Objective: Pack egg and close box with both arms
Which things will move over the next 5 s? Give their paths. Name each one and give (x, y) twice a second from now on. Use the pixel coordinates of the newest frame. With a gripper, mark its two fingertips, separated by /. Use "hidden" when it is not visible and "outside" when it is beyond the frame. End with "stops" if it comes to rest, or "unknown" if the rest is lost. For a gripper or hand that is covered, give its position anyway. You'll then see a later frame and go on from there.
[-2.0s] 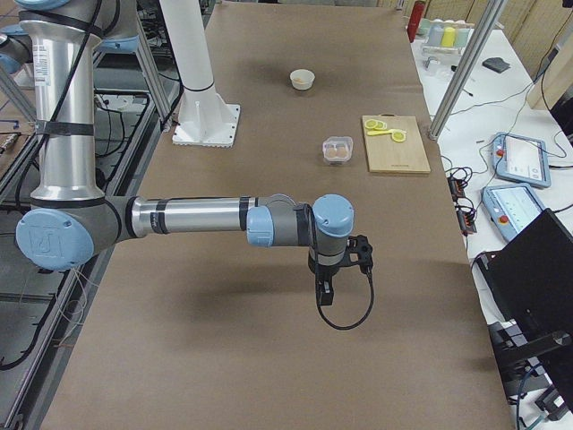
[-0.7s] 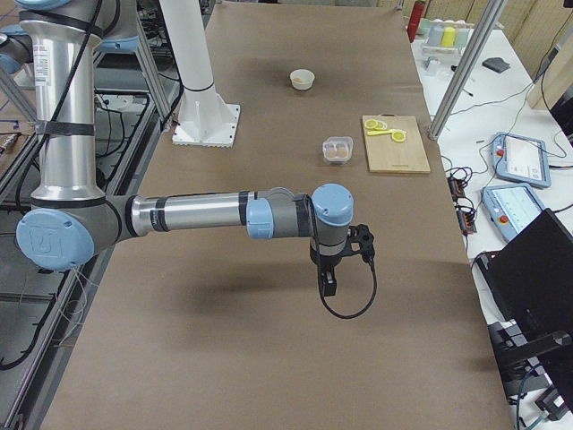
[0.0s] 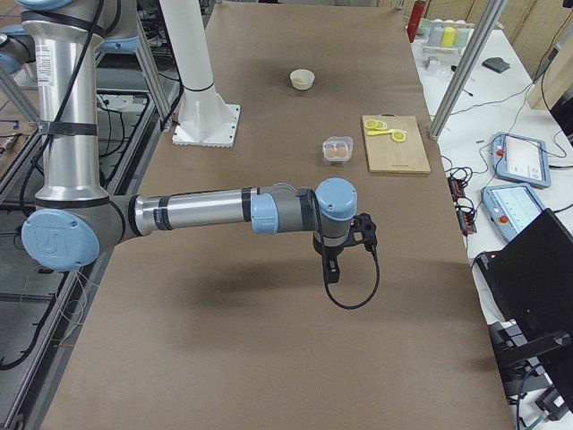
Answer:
robot's left gripper: outside outside/(324, 4) (329, 2)/(325, 8) (331, 11)/(325, 17) (323, 34)/(317, 39) (312, 52)/(306, 57) (305, 64)/(299, 70) (303, 70)/(299, 74) (301, 75)/(297, 80) (300, 77)/(296, 82) (298, 79)/(294, 84)
robot's right gripper: (323, 247)/(329, 277) (324, 242)/(331, 272) (325, 240)/(333, 269) (327, 231)/(332, 261) (327, 213)/(329, 241) (329, 201)/(331, 228) (331, 195)/(332, 221) stops

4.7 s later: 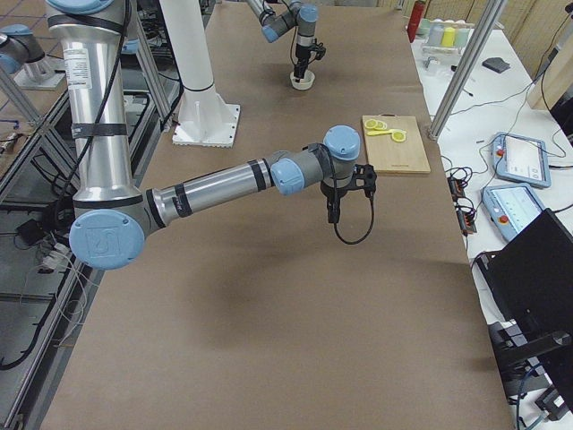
brown egg: (298, 81) (298, 81) (299, 81) (303, 82) (313, 82) (322, 82) hidden hidden hidden hidden hidden
robot's left gripper: (300, 77)/(295, 83) (298, 79)/(293, 84) (297, 80)/(294, 84) (297, 78)/(294, 82) (307, 72)/(304, 75) (321, 81)/(317, 83) (330, 97)/(325, 99) (334, 115)/(329, 116) (333, 127)/(328, 129) (336, 136)/(330, 138) (335, 140)/(330, 143)

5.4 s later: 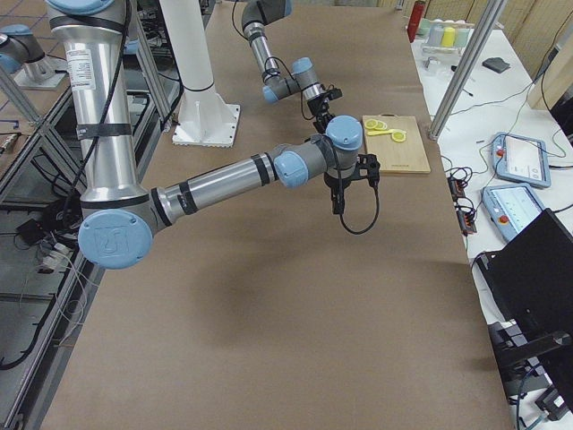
robot's left gripper: (336, 139)/(330, 143) (336, 139)/(330, 143) (337, 135)/(327, 141) (338, 134)/(330, 138) (341, 124)/(339, 124) (346, 93)/(345, 91) (357, 39)/(359, 38) (355, 15)/(356, 15) (354, 13)/(355, 14) (353, 11)/(354, 11) outside/(352, 2)
robot's right gripper: (334, 186)/(337, 212) (334, 186)/(337, 211) (334, 186)/(337, 211) (335, 184)/(338, 209) (337, 177)/(339, 202) (338, 164)/(339, 188) (334, 156)/(335, 175) (331, 153)/(332, 154) (336, 147)/(336, 147) (337, 134)/(337, 134) (344, 134)/(344, 140)

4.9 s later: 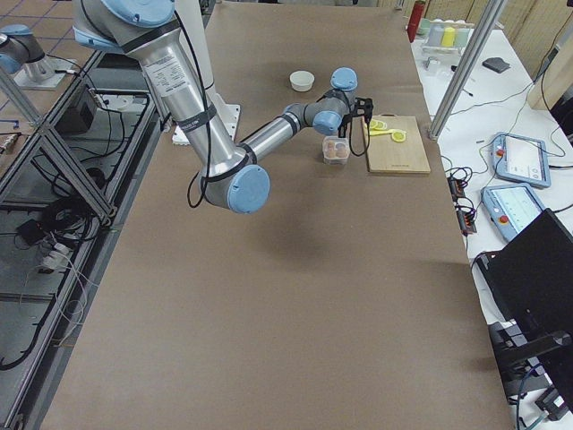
robot's left gripper: (353, 0)/(353, 3) outside outside outside outside outside stops
robot's right gripper: (343, 133)/(343, 139) (357, 136)/(355, 154) (367, 161)/(370, 181) (368, 214)/(375, 239) (339, 268)/(343, 299) (309, 292)/(312, 325) (313, 285)/(316, 318) (314, 281)/(317, 313) stops

